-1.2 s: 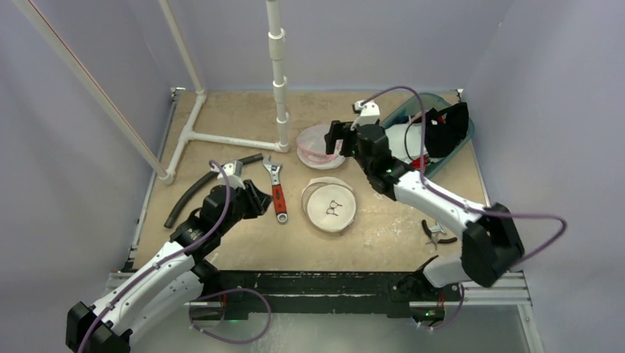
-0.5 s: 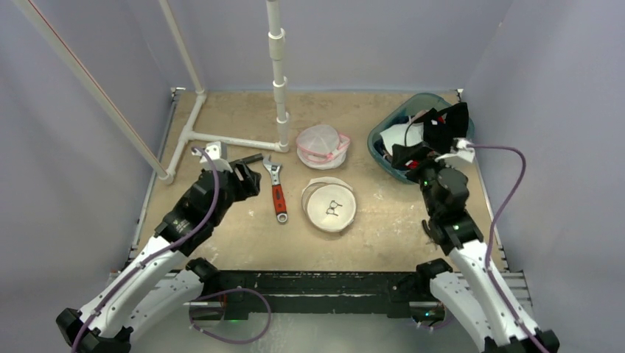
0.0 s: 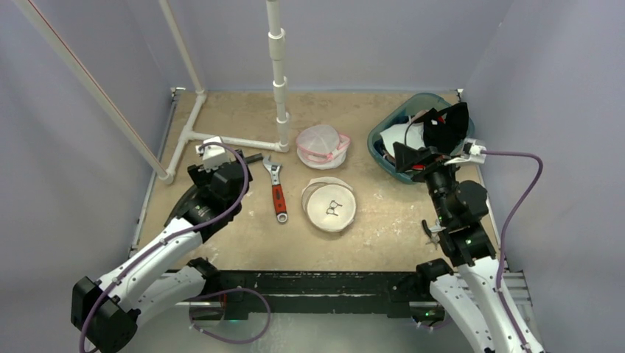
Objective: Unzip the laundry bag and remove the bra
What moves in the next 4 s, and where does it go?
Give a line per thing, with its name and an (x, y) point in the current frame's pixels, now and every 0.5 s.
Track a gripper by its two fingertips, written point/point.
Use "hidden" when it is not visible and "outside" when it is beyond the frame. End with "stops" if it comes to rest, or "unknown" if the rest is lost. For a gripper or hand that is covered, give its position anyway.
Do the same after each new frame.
robot's left gripper: (207, 172)/(237, 162) (203, 168)/(235, 157) (207, 163)/(240, 155) (207, 169)/(239, 157) (206, 169)/(238, 157) (211, 181)/(242, 176) (199, 183)/(228, 177) (198, 173)/(227, 166) (198, 172)/(226, 165)
robot's right gripper: (396, 142)/(420, 146) (396, 153)/(419, 154) (395, 156)/(419, 152) (378, 159)/(402, 155) (372, 156)/(394, 154) (392, 139)/(417, 148) (411, 161)/(437, 172) (403, 160)/(431, 166) (403, 154)/(430, 158)

